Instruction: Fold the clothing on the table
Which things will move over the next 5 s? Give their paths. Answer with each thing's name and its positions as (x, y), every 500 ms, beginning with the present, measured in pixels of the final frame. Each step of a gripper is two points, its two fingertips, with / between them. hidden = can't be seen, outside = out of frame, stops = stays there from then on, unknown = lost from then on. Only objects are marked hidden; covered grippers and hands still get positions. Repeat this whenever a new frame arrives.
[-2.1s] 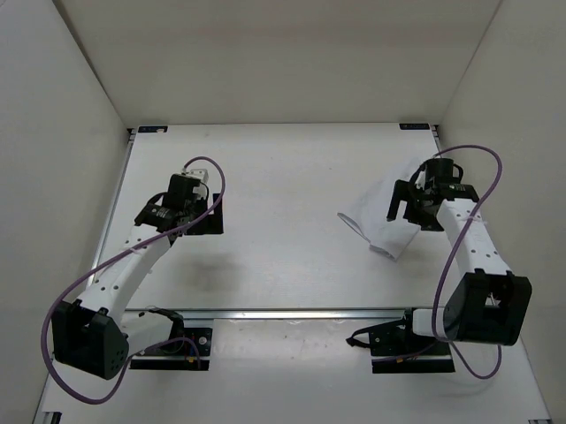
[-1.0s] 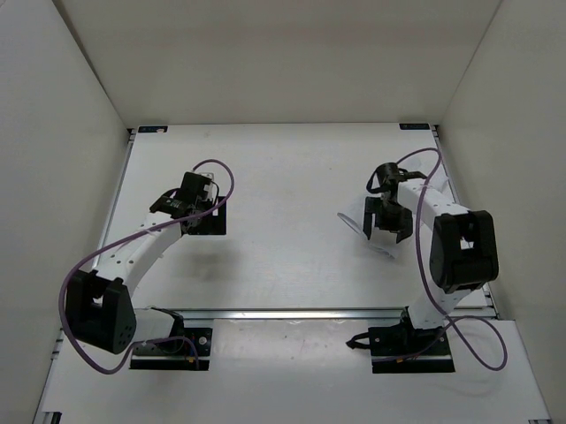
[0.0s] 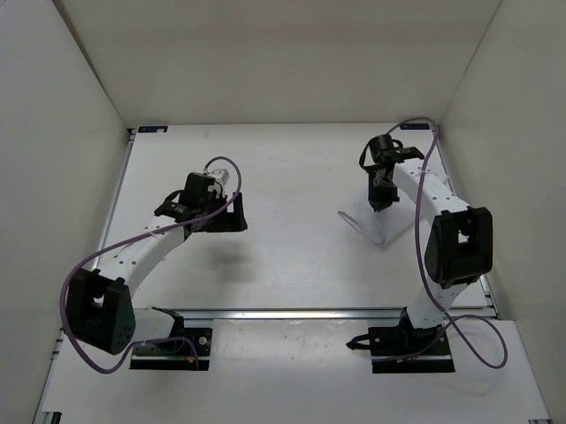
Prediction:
white skirt: (394, 201) (387, 201) (377, 214) (375, 220) (375, 223) (370, 217) (333, 142) (309, 148) (299, 202) (303, 195) (299, 179)
robot's left gripper: (219, 225)/(247, 224) (269, 211)/(291, 209) (290, 217)/(312, 216) (305, 215)/(327, 214) (311, 219)/(323, 218) (312, 225)/(312, 225) (242, 113)/(242, 113) (241, 198)/(241, 198) (236, 244)/(236, 244) (248, 171)/(248, 171) (241, 188)/(241, 188)
robot's right gripper: (376, 210)/(376, 210) (372, 226)/(372, 226) (369, 262)/(369, 262) (371, 273)/(371, 273) (374, 273)/(374, 273) (374, 260)/(374, 260) (367, 116)/(367, 116) (367, 212)/(367, 212) (354, 254)/(354, 254) (355, 150)/(355, 150) (364, 207)/(364, 207)

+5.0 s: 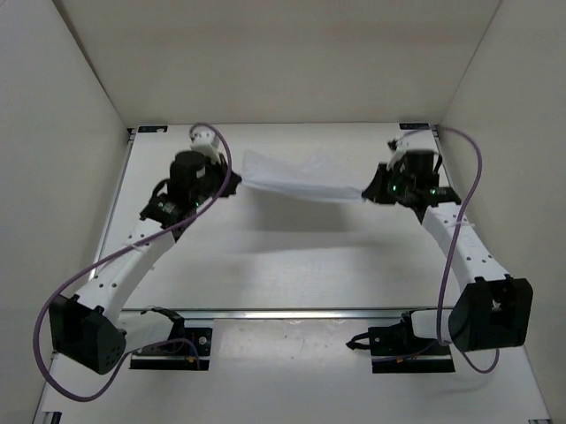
white skirt: (299, 178) (297, 226) (304, 214) (302, 211) (301, 213) (301, 212) (300, 208) (298, 204) (297, 204) (295, 202) (291, 201)
robot's left gripper: (240, 174)/(240, 174) (233, 246)/(233, 246) (259, 185)/(259, 185) (250, 200)/(250, 200) (234, 200)/(255, 195) (251, 196)/(254, 195) (269, 224)/(269, 224) (271, 220)/(271, 220) (271, 219)/(271, 219) (270, 223)/(270, 223) (270, 225)/(270, 225)
robot's right gripper: (365, 195)/(365, 195) (353, 255)/(353, 255) (352, 196)/(353, 196) (345, 193)/(345, 193) (342, 180)/(354, 184) (343, 197)/(343, 197) (323, 195)/(323, 195) (327, 162)/(328, 162) (320, 198)/(320, 198) (301, 193)/(301, 193) (294, 171)/(294, 171)

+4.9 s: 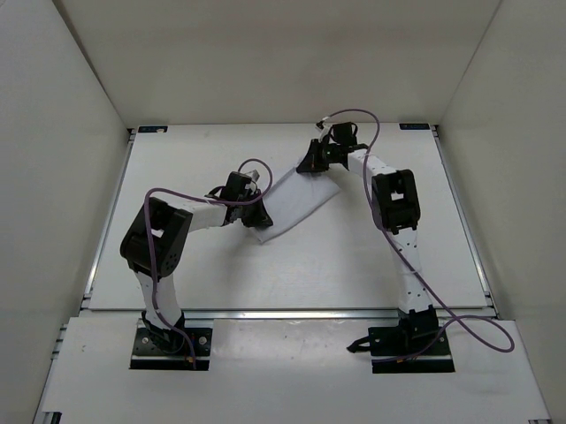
white skirt: (293, 199) (284, 207) (279, 211) (279, 207) (278, 206) (285, 214) (286, 215) (288, 216) (291, 215) (294, 214) (299, 220)
robot's left gripper: (270, 225)/(270, 225) (262, 232)/(262, 232) (255, 216)/(256, 216) (263, 203)/(263, 203) (254, 186)/(254, 186) (248, 193)/(248, 193) (246, 184)/(252, 181) (242, 229)/(243, 228) (241, 233)/(242, 233) (245, 229)/(245, 229) (280, 232)/(280, 232)
robot's right gripper: (296, 171)/(296, 171) (305, 162)/(308, 163) (319, 210)/(319, 210) (304, 196)/(304, 196) (306, 198)/(306, 198) (317, 218)/(317, 218) (319, 208)/(334, 208) (334, 227)/(349, 230) (333, 221)/(338, 222) (339, 221)/(339, 221) (309, 200)/(309, 200)

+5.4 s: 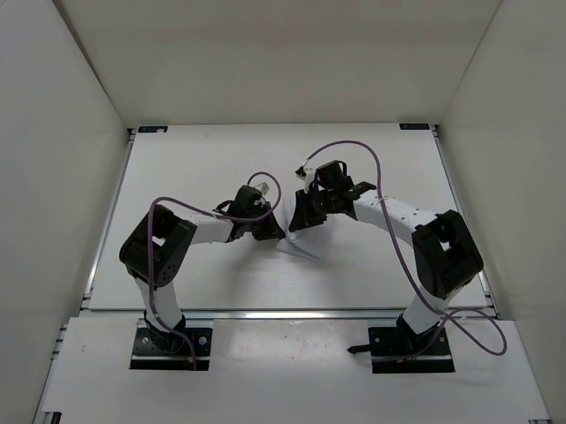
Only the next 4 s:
white skirt: (305, 230) (304, 231) (300, 233) (297, 232) (295, 231) (290, 231) (289, 232) (285, 230) (280, 230)
robot's left gripper: (283, 236)/(283, 236) (281, 239)/(282, 238) (262, 224)/(266, 222) (289, 229)/(290, 229) (290, 241)/(291, 241) (270, 246)/(271, 245) (270, 222)/(270, 222) (260, 239)/(260, 239) (225, 212)/(253, 211)
robot's right gripper: (290, 229)/(290, 229) (287, 235)/(295, 235) (312, 227)/(312, 227) (300, 243)/(300, 243) (299, 242)/(299, 242) (306, 238)/(306, 238) (305, 202)/(305, 202) (300, 215)/(300, 215) (305, 180)/(327, 179)

